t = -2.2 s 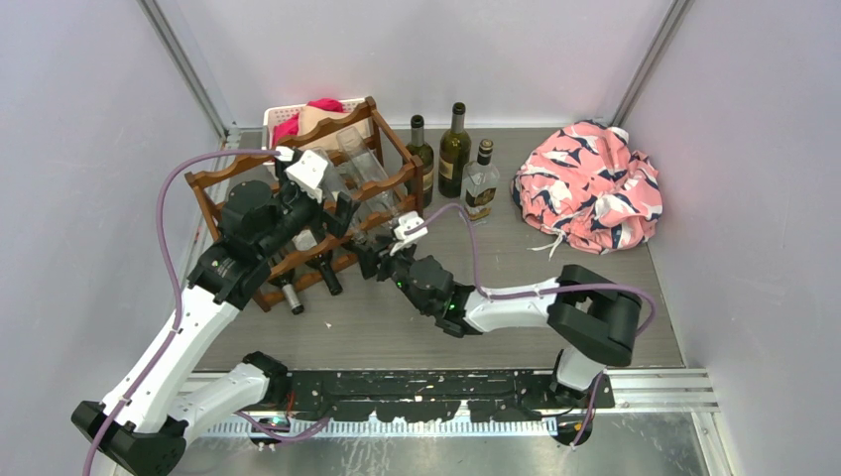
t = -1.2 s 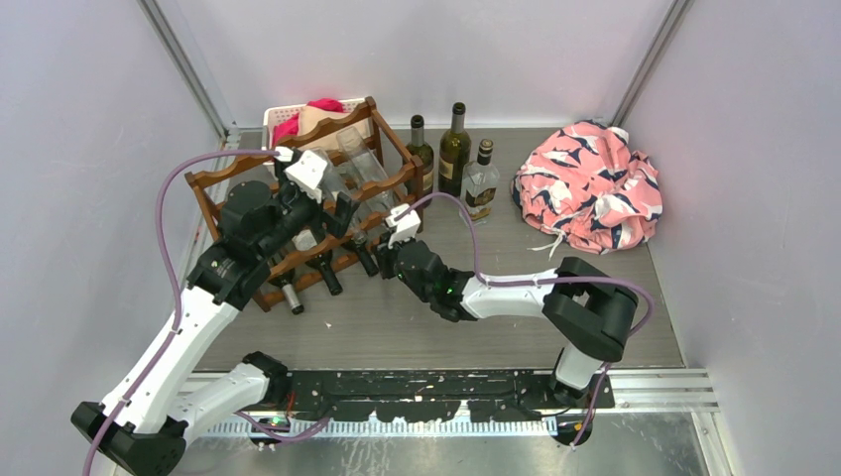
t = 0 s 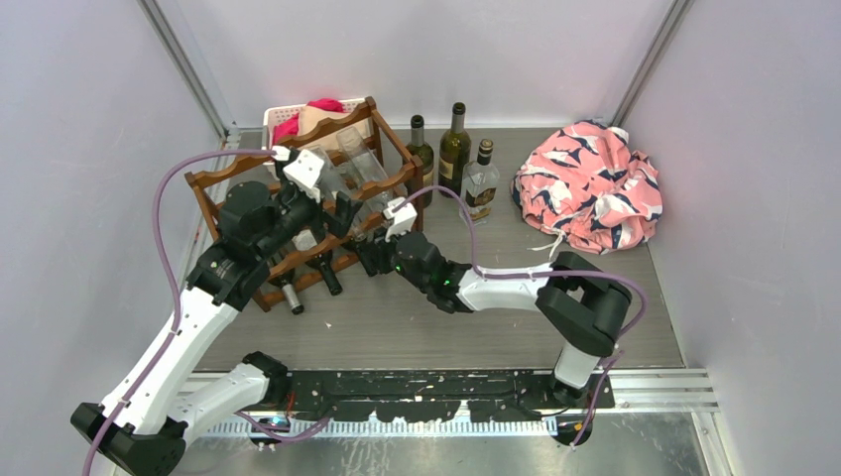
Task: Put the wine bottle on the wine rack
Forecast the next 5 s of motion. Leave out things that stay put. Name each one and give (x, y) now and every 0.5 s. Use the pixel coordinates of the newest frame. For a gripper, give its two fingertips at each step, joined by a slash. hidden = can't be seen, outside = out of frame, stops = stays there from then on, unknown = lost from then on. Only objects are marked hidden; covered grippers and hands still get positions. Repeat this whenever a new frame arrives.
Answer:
robot's left gripper: (322, 174)/(361, 199) (334, 126)/(366, 141) (373, 96)/(396, 91) (367, 89)/(394, 74) (355, 129)/(391, 136) (343, 151)/(375, 162) (345, 164)/(375, 177) (351, 164)/(381, 176) (361, 160)/(388, 179) (369, 171)/(393, 186) (376, 180)/(396, 196)
robot's right gripper: (366, 244)/(372, 242) (392, 256)/(403, 251) (428, 242)/(445, 236) (471, 220)/(499, 220) (487, 188)/(523, 191) (472, 159)/(507, 159) (471, 156)/(503, 152) (471, 147)/(502, 142) (463, 155)/(495, 148) (468, 160)/(491, 155) (477, 167)/(491, 164)

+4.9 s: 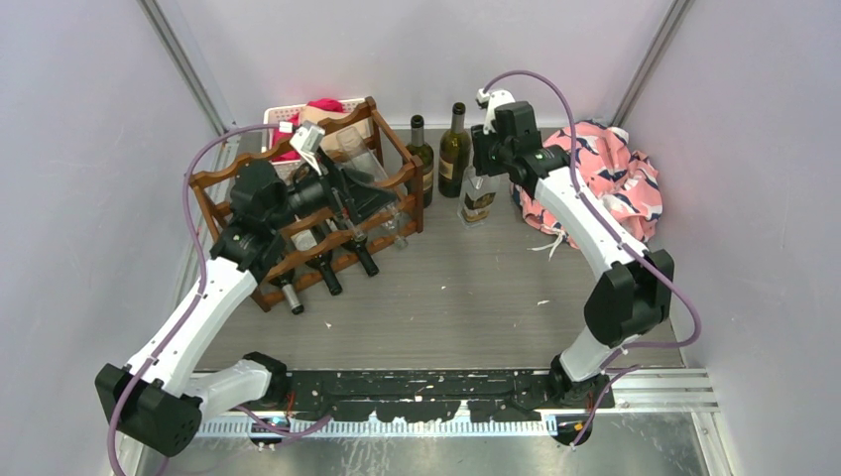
clear square liquor bottle: (480, 188) (469, 249) (452, 282) (445, 282) (442, 280) (432, 291) (412, 315) (402, 319) stops
robot's left gripper: (374, 177)/(394, 192) (421, 245)/(431, 289) (416, 273)/(430, 316) (421, 270)/(436, 310) (421, 275)/(435, 307) (408, 285)/(415, 311) (379, 301)/(376, 328) (374, 306)/(369, 333) stops
robot's right gripper: (476, 162)/(489, 159) (484, 211)/(497, 210) (479, 245)/(489, 246) (473, 247)/(482, 249) (471, 248)/(479, 249) (458, 251)/(476, 255) (453, 276)/(473, 277) (446, 316)/(465, 302) (440, 337)/(457, 321) (434, 344)/(447, 329) (437, 343)/(441, 337)

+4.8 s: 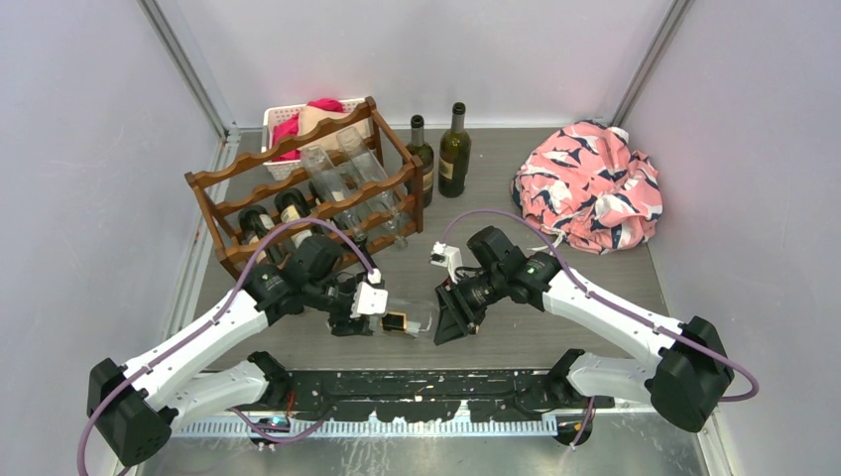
clear square liquor bottle: (405, 317) (403, 322) (407, 324) (409, 320) (409, 314) (397, 303) (373, 305) (357, 294) (351, 288) (349, 282) (347, 272)
robot's left gripper: (378, 302)/(373, 330) (377, 306)/(372, 334) (384, 296)/(378, 334) (384, 285)/(381, 330) (389, 249)/(398, 292) (360, 214)/(386, 248) (332, 204)/(366, 234) (313, 201)/(352, 229) stops
robot's right gripper: (435, 342)/(444, 331) (437, 343)/(441, 336) (438, 343)/(443, 336) (441, 342)/(448, 337) (441, 338)/(449, 334) (434, 331)/(441, 327) (413, 333)/(420, 327) (396, 323)/(403, 317) (389, 320)/(396, 314) (386, 315)/(393, 308) (381, 305)/(389, 299)

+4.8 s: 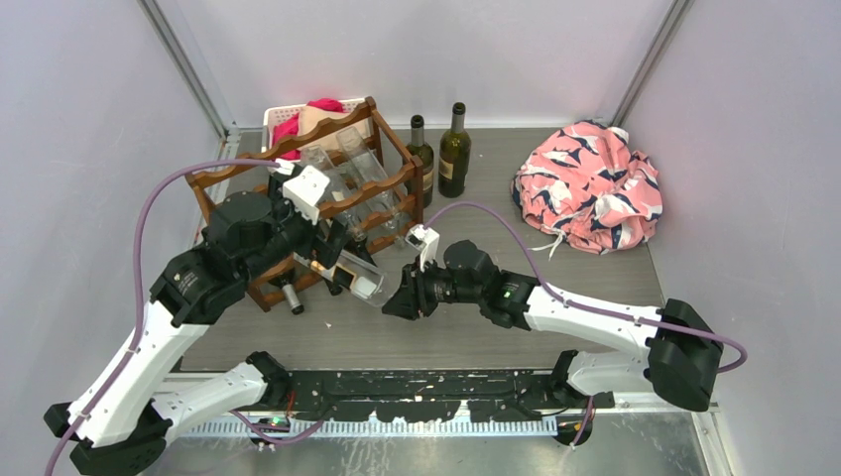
clear square liquor bottle: (348, 275) (346, 266) (340, 258) (331, 251) (323, 245) (316, 237) (308, 229) (303, 224) (298, 221) stops
robot's left gripper: (312, 203)/(350, 231) (311, 204)/(349, 232) (310, 205)/(348, 233) (308, 206)/(347, 234) (307, 204)/(346, 233) (305, 195)/(346, 224) (299, 193)/(340, 222) stops
robot's right gripper: (383, 308)/(391, 301) (378, 301)/(386, 294) (366, 291)/(375, 285) (348, 284)/(358, 278) (334, 272)/(344, 267) (323, 262)/(334, 257) (313, 252)/(325, 248) (309, 244)/(321, 241) (309, 249)/(320, 244) (308, 257)/(319, 249) (308, 258)/(320, 249)

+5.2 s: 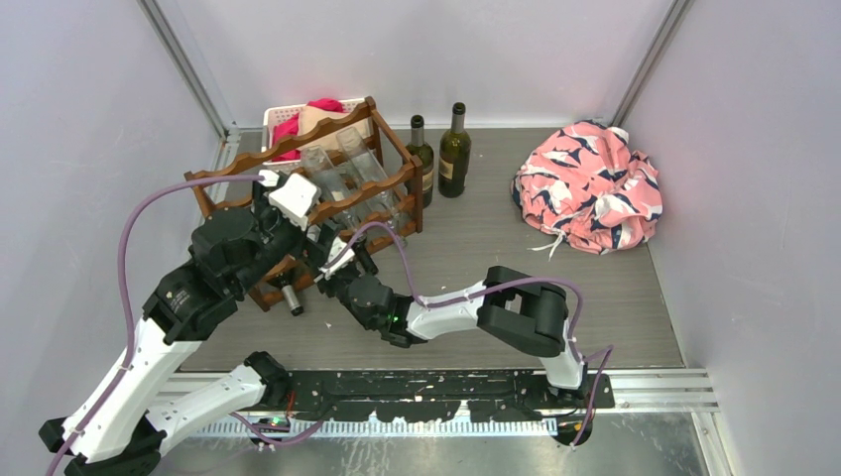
robot's right gripper: (308, 258)/(319, 249) (302, 257)/(313, 247) (298, 255)/(309, 246) (290, 254)/(301, 245) (295, 252)/(306, 243) (297, 246)/(309, 238) (298, 242)/(310, 235) (299, 240)/(313, 233) (296, 237)/(319, 225) (289, 245)/(323, 225) (296, 268)/(329, 240)

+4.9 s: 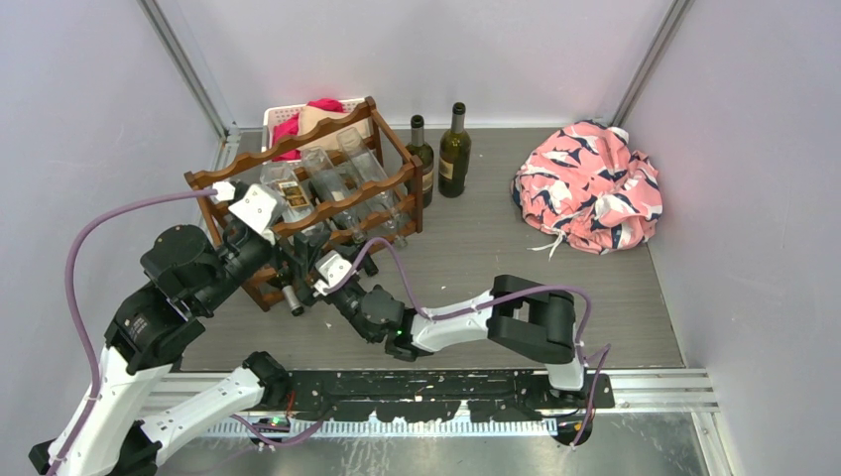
green wine bottle: (455, 155) (455, 155) (455, 155) (455, 155) (455, 155) (455, 155) (458, 158) (467, 189) (480, 267) (476, 305) (470, 298)
robot's left gripper: (290, 198)/(331, 229) (292, 195)/(333, 225) (303, 195)/(343, 225) (325, 198)/(362, 227) (325, 196)/(363, 226) (324, 200)/(361, 230) (327, 202)/(363, 232) (366, 223)/(391, 260) (417, 260)/(430, 302) (443, 288)/(459, 322) (459, 298)/(473, 329)
robot's right gripper: (296, 266)/(328, 239) (316, 277)/(349, 246) (366, 255)/(404, 229) (445, 194)/(489, 185) (467, 126)/(508, 126) (444, 119)/(482, 114) (452, 118)/(464, 116) (478, 150)/(492, 149) (502, 220)/(515, 218) (494, 254)/(506, 254) (486, 249)/(498, 250)

